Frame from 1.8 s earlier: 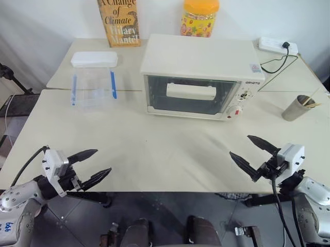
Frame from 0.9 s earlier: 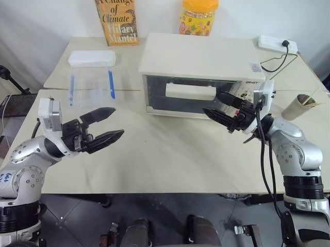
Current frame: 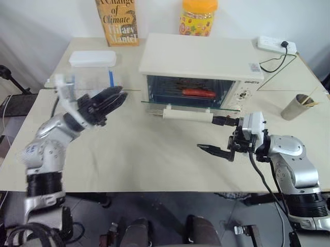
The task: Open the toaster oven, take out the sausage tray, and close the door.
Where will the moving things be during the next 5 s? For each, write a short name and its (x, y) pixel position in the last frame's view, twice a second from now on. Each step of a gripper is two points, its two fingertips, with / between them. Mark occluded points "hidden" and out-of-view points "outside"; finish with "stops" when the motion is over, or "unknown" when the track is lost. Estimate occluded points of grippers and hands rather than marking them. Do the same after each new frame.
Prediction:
glass oven door with white handle: (188, 109) (185, 120) (182, 131) (180, 133) (178, 134) (176, 134) (176, 134) (175, 134) (174, 132) (174, 132) (176, 131)
metal baking tray: (186, 85) (185, 86) (185, 86) (184, 85) (181, 85) (179, 85) (179, 85) (178, 84) (176, 88) (177, 102) (185, 119)
red sausage: (199, 93) (198, 93) (197, 93) (197, 93) (194, 92) (192, 92) (192, 91) (192, 91) (191, 97) (192, 113) (201, 130)
left gripper: (122, 87)/(127, 93) (139, 106)/(143, 110) (156, 125)/(158, 128) (151, 130)/(154, 134) (135, 121)/(146, 134) (130, 115)/(143, 133) (134, 105)/(148, 124) (141, 90)/(154, 109) (146, 81)/(156, 98) (147, 82)/(156, 98) (148, 87)/(157, 103)
right gripper: (210, 120)/(197, 145) (231, 127)/(216, 150) (252, 135)/(235, 155) (221, 107)/(203, 129) (187, 94)/(180, 107) (179, 92)/(179, 97) (178, 92)/(179, 95) (178, 92)/(178, 95) (176, 98)/(176, 101) (176, 115)/(177, 118) (186, 133)/(187, 137)

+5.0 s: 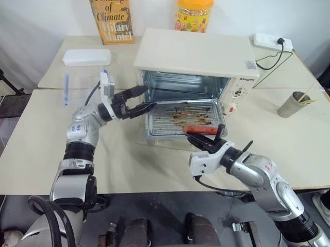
glass oven door with white handle: (176, 131) (179, 131) (178, 131) (177, 131) (178, 132) (178, 132) (178, 131) (183, 109) (189, 94) (191, 95) (193, 95)
metal baking tray: (185, 119) (189, 120) (181, 117) (176, 120) (147, 128) (106, 137) (85, 135) (83, 130) (109, 137) (155, 143) (190, 148)
red sausage: (201, 130) (206, 132) (200, 128) (195, 128) (161, 126) (117, 127) (97, 124) (96, 119) (123, 130) (166, 142) (199, 151)
left gripper: (148, 87)/(157, 103) (147, 111)/(148, 113) (159, 110)/(157, 113) (152, 121)/(150, 125) (125, 135)/(124, 139) (91, 150)/(91, 153) (73, 151)/(75, 154) (72, 146)/(74, 150) (92, 148)/(93, 152) (131, 146)/(131, 150) (167, 144)/(165, 147)
right gripper: (186, 133)/(187, 137) (190, 136)/(192, 140) (183, 132)/(185, 136) (186, 133)/(184, 142) (204, 138)/(200, 150) (224, 144)/(223, 150) (219, 146)/(219, 147) (220, 122)/(220, 124) (233, 117)/(229, 129) (256, 139)/(244, 161) (275, 158)/(256, 181)

